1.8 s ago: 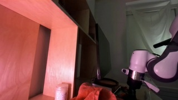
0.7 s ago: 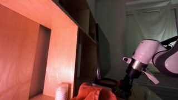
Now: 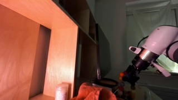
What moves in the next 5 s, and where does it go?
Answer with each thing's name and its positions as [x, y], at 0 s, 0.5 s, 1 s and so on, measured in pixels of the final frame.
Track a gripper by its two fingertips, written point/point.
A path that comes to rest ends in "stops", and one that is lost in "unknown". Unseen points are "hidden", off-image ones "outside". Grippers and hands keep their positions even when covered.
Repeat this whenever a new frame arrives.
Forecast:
multicoloured ball cluster toy: [126, 83] [131, 93] [133, 99] hidden hidden hidden hidden hidden hidden hidden hidden
gripper: [125, 81]/[125, 82] [129, 94]/[129, 96] outside outside outside outside outside outside outside outside [140, 99]/outside

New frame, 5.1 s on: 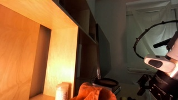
gripper: [140, 96]/outside [139, 91]/outside [139, 92]/outside [137, 93]/outside [130, 92]/outside [126, 95]/outside outside outside outside outside outside

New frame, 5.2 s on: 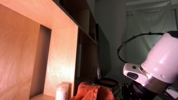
gripper: outside [129, 98]/outside [129, 97]/outside [129, 96]/outside [123, 83]/[133, 98] [128, 89]/outside [129, 89]/outside [125, 89]/outside [123, 90]/outside [122, 93]/outside [120, 94]/outside

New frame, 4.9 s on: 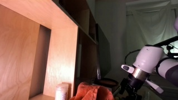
dark ball cluster toy: [124, 99] [122, 99] [122, 99] [119, 96] [117, 96] hidden hidden hidden hidden hidden hidden
gripper: [121, 94]/outside [119, 97]/outside [118, 98]/outside [114, 92]/[115, 94] [112, 85]/[113, 87] outside outside outside outside outside [125, 89]/outside

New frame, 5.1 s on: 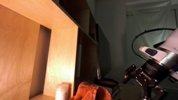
gripper: [124, 83]/outside [124, 82]/[135, 98] [124, 87]/outside [119, 87]/outside [115, 87]/outside [113, 90]/outside [112, 93]/outside [113, 98]/outside [114, 99]/[114, 99] [113, 98]/outside [113, 95]/outside

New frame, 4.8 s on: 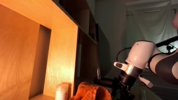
gripper: [113, 96]/outside [112, 94]/outside [112, 95]/outside outside outside [110, 91]/[112, 94] [114, 99]/outside outside outside outside outside

